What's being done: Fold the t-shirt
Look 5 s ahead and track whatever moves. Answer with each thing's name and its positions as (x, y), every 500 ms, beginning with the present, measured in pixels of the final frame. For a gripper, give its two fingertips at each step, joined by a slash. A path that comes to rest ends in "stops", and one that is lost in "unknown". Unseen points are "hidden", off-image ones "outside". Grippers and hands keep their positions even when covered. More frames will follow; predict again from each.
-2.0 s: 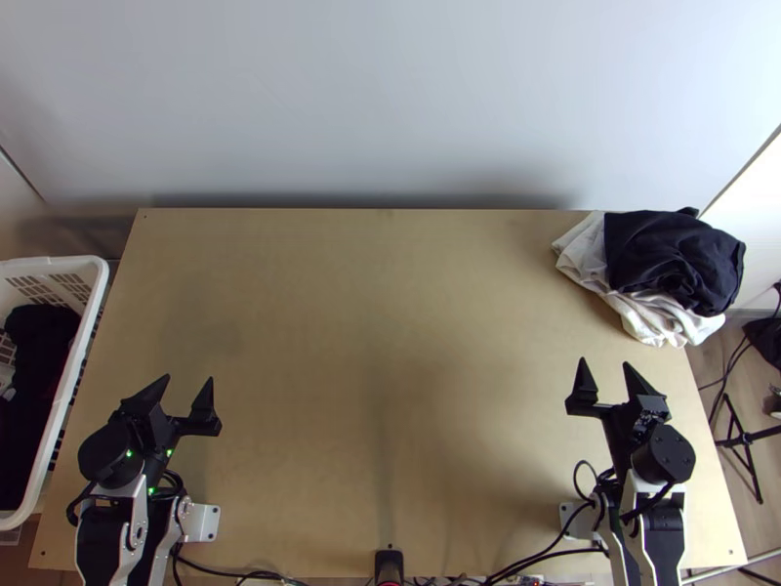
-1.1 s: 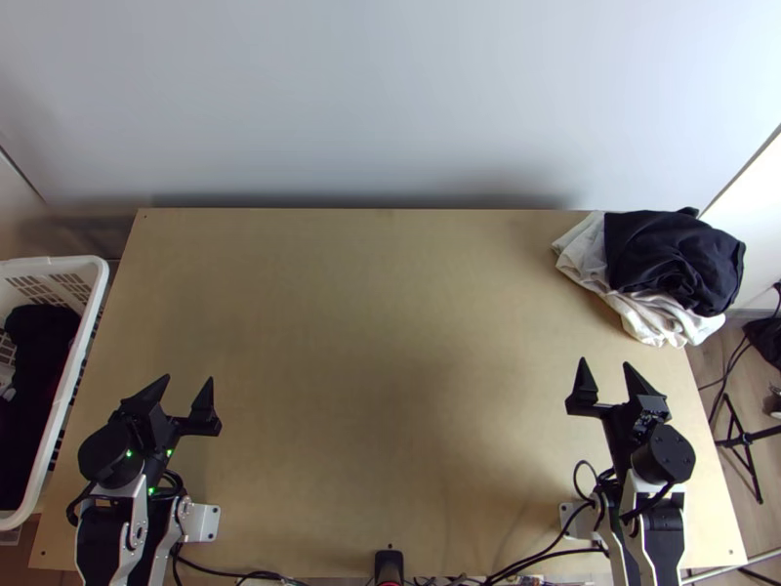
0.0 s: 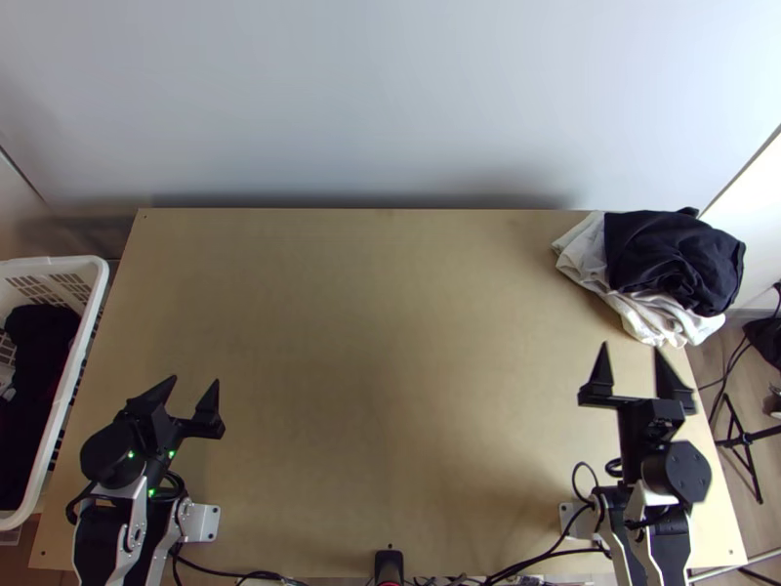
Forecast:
robot's left gripper: (177, 377)/(221, 382) (142, 343)/(188, 338) (52, 312)/(99, 288) outside outside outside/(26, 419) (18, 438)/(21, 435) outside (2, 421)/(20, 404) (15, 424)/(29, 411) (21, 415)/(22, 415)
robot's right gripper: (599, 341)/(653, 346) (629, 318)/(693, 325) (636, 301)/(700, 310) (615, 319)/(676, 319) (589, 320)/(645, 317) (588, 322)/(642, 319) (586, 324)/(640, 321) (586, 329)/(640, 326) (586, 337)/(640, 335) (586, 342)/(639, 340) (586, 342)/(640, 341)

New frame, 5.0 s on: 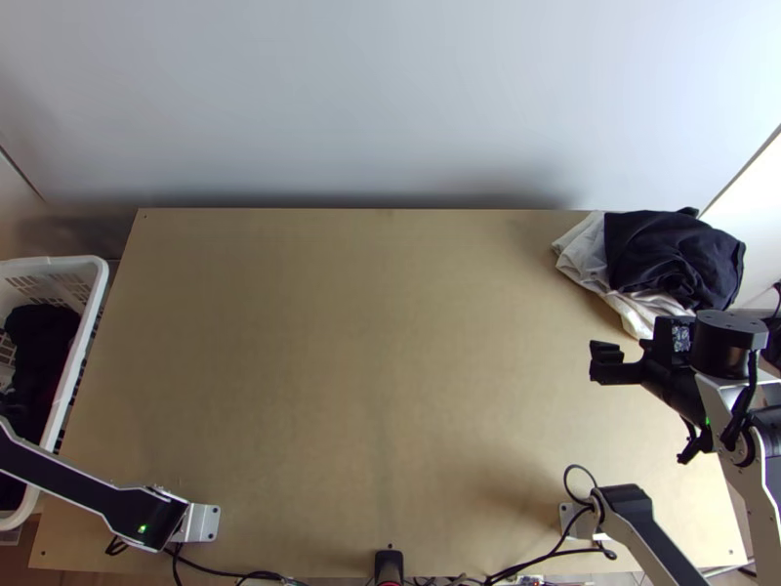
black t-shirt with white lettering: (22, 419) (18, 350) (15, 281) (71, 244) (242, 305) (309, 351) (351, 385) (384, 405) (397, 407) stops
robot's left gripper: (21, 415)/(22, 415) outside outside outside (180, 240)/(180, 240) (293, 315)/(293, 315) (361, 384)/(361, 384) (431, 410)/(433, 412) (419, 351)/(448, 389) (299, 306)/(336, 330) (222, 322)/(263, 333)
robot's right gripper: (586, 342)/(640, 341) (587, 341)/(640, 340) (595, 351)/(650, 349) (605, 370)/(660, 369) (616, 374)/(673, 376) (634, 353)/(693, 355) (625, 350)/(682, 351) (587, 340)/(641, 333) (545, 337)/(593, 320) (462, 320)/(503, 295) (365, 360)/(395, 323)

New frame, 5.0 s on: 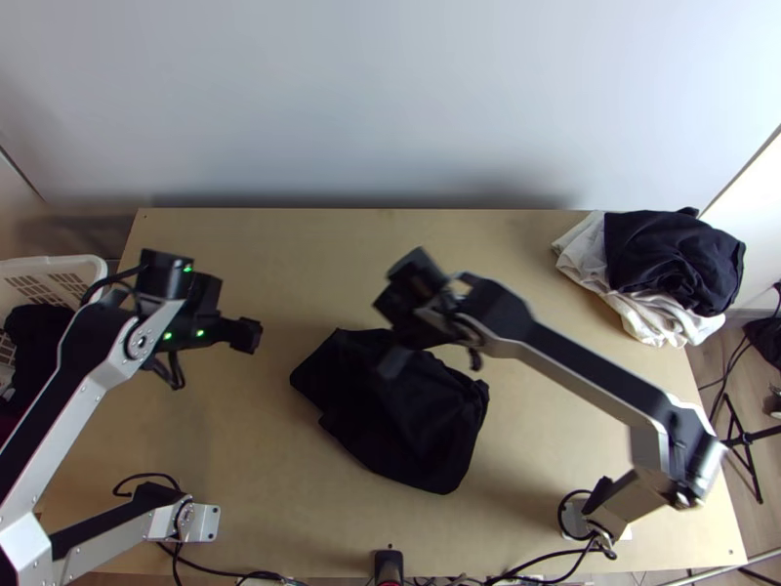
black t-shirt with white lettering: (397, 407) (397, 407) (397, 407) (394, 373) (390, 339) (390, 262) (430, 208) (484, 291) (430, 348) (415, 371) (412, 379)
robot's left gripper: (222, 322)/(263, 333) (206, 346)/(247, 352) (205, 352)/(245, 358) (215, 347)/(254, 354) (218, 337)/(258, 345) (214, 338)/(255, 345) (207, 335)/(249, 342) (205, 333)/(247, 339) (205, 337)/(248, 344) (209, 332)/(251, 341) (210, 339)/(251, 347)
robot's right gripper: (365, 360)/(395, 323) (324, 375)/(350, 339) (335, 356)/(339, 351) (328, 301)/(328, 301) (349, 223)/(349, 222) (395, 66)/(396, 65) outside (505, 99)/(506, 98) (371, 186)/(371, 186) (300, 264)/(300, 263) (298, 304)/(328, 259)

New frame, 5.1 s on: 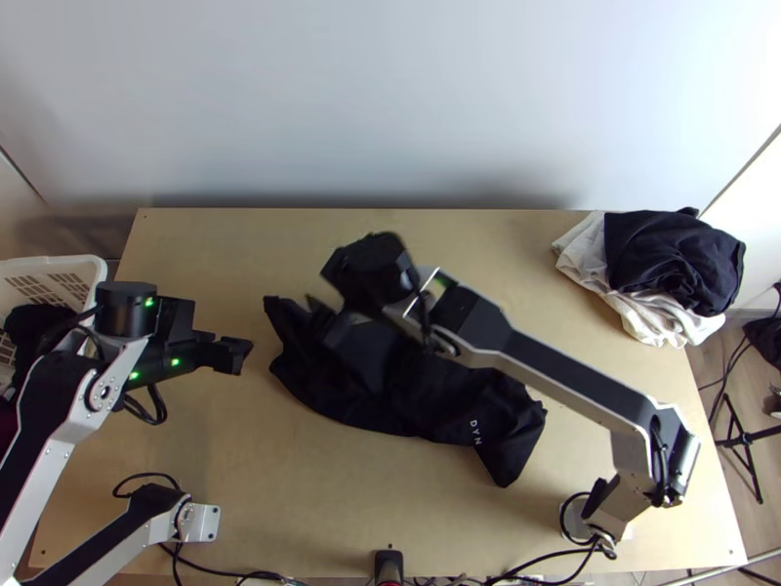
black t-shirt with white lettering: (412, 380) (412, 380) (412, 379) (410, 376) (405, 370) (402, 367) (401, 367) (385, 326) (360, 260) (350, 285) (340, 310)
robot's left gripper: (214, 339)/(255, 347) (251, 311)/(290, 321) (285, 312)/(302, 317) (282, 293)/(282, 293) (258, 270)/(258, 270) (256, 266)/(256, 266) (254, 269)/(254, 269) (242, 252)/(242, 252) (166, 159)/(166, 159) (27, 48)/(27, 48) (40, 111)/(40, 111)
robot's right gripper: (304, 293)/(338, 247) (385, 254)/(428, 212) (464, 276)/(509, 242) (495, 366)/(532, 335) (536, 449)/(567, 414) (534, 458)/(562, 426) (527, 437)/(541, 423) (527, 384)/(527, 384) (540, 253)/(541, 253) (606, 130)/(608, 130) (574, 212)/(575, 211)

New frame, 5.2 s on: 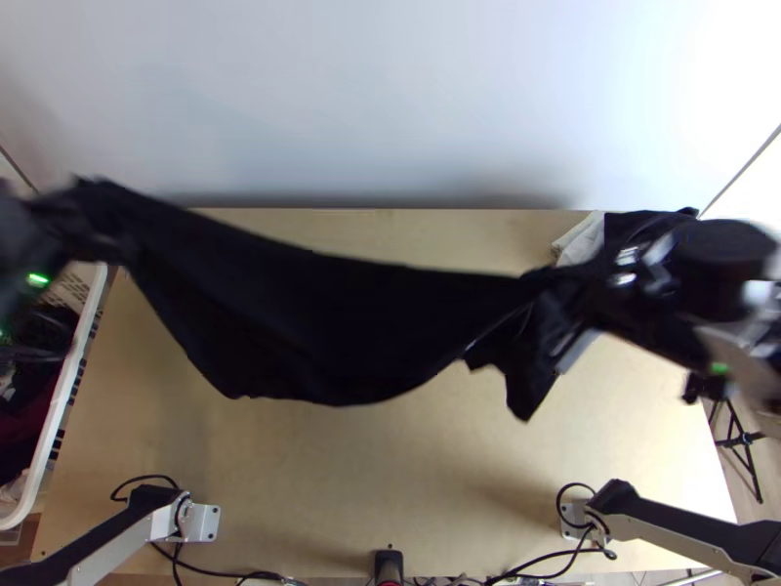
black t-shirt with white lettering: (336, 320) (356, 338) (365, 340) (369, 342) (369, 342) (369, 342) (369, 342) (369, 342) (369, 342) (368, 341) (367, 335)
robot's left gripper: (108, 181)/(108, 181) (210, 221)/(210, 221) (229, 217)/(238, 219) (225, 246)/(261, 252) (226, 326)/(259, 336) (231, 391)/(260, 407) (237, 402)/(258, 413) (255, 406)/(255, 406) (256, 395)/(256, 395) (255, 392)/(255, 392) (248, 373)/(248, 373)
robot's right gripper: (533, 272)/(534, 272) (491, 306)/(491, 306) (501, 295)/(501, 295) (484, 291)/(516, 272) (490, 281)/(529, 261) (498, 307)/(539, 283) (496, 354)/(534, 325) (495, 396)/(529, 364) (486, 435)/(510, 400) (484, 416)/(496, 399) (497, 370)/(498, 370)

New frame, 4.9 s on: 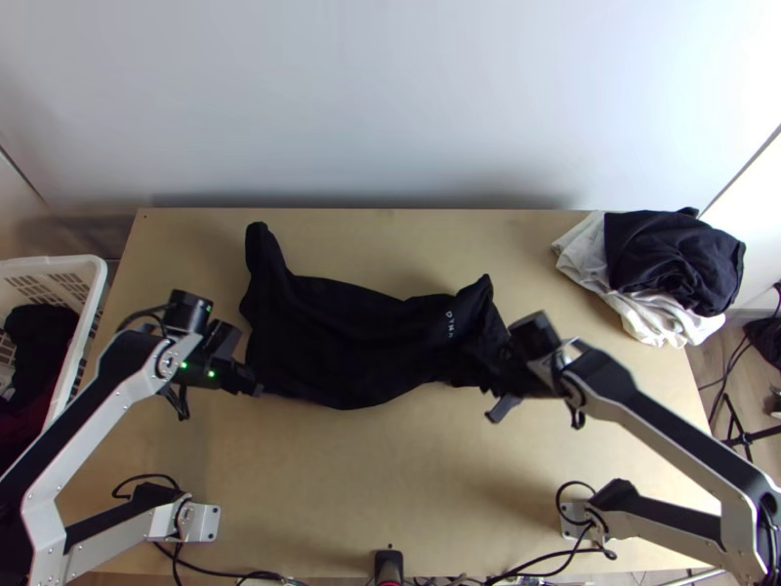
black t-shirt with white lettering: (367, 338) (366, 324) (372, 282) (346, 256) (343, 277) (381, 353) (417, 388) (405, 373) (396, 359) (394, 351) (391, 343)
robot's left gripper: (251, 381)/(251, 381) (217, 306)/(217, 306) (137, 206)/(137, 206) outside outside (15, 229)/(15, 229) (154, 290)/(154, 290) (188, 292)/(188, 292) (201, 263)/(201, 263) (221, 252)/(221, 252) (234, 250)/(234, 250)
robot's right gripper: (494, 383)/(494, 382) (522, 314)/(523, 314) (580, 228)/(580, 228) (684, 173)/(684, 173) outside outside outside (653, 257)/(654, 257) (572, 236)/(572, 236) (529, 211)/(529, 211) (509, 203)/(510, 203)

